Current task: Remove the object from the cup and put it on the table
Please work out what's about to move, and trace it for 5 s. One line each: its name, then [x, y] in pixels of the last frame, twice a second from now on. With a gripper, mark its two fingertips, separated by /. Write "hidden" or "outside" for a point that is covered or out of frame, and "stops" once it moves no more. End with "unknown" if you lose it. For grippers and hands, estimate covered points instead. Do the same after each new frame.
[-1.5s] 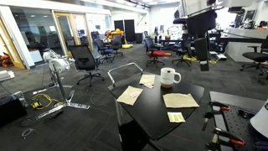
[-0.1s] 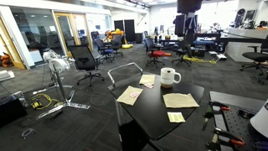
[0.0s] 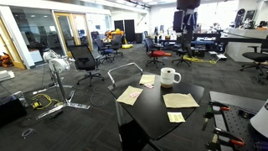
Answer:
gripper: [188, 41]/[179, 44] [186, 30]/[173, 30] [187, 29]/[172, 27] [186, 34]/[172, 31] [181, 47]/[167, 45] [181, 56]/[167, 54] [181, 56]/[167, 55] [180, 58]/[167, 58] [177, 63]/[168, 63] [174, 66]/[167, 66] [172, 68]/[165, 68]

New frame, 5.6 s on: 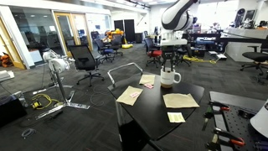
orange marker: [167, 78] [167, 78] [167, 78] [167, 76] [166, 72] [164, 68] [162, 65] [161, 63] [160, 70] [159, 78] [157, 88]
gripper: [172, 71]/[164, 71] [172, 73]/[164, 73] [171, 74]/[166, 74] [169, 74]/[167, 74] [168, 68]/[166, 69] [168, 59]/[166, 59] [166, 55]/[164, 55] [162, 63]/[159, 63] [162, 71]/[159, 70] [162, 84]/[158, 83] [159, 94]/[155, 94]

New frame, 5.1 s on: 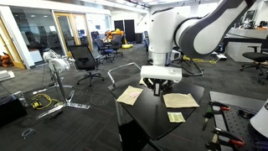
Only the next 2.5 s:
orange marker: [157, 89] [155, 96] [154, 100] [153, 103] stops
gripper: [158, 95]/[155, 94] [156, 98]/[152, 97] [160, 99]/[147, 98] [160, 96]/[142, 95] [164, 82]/[144, 81] [166, 76]/[145, 74]

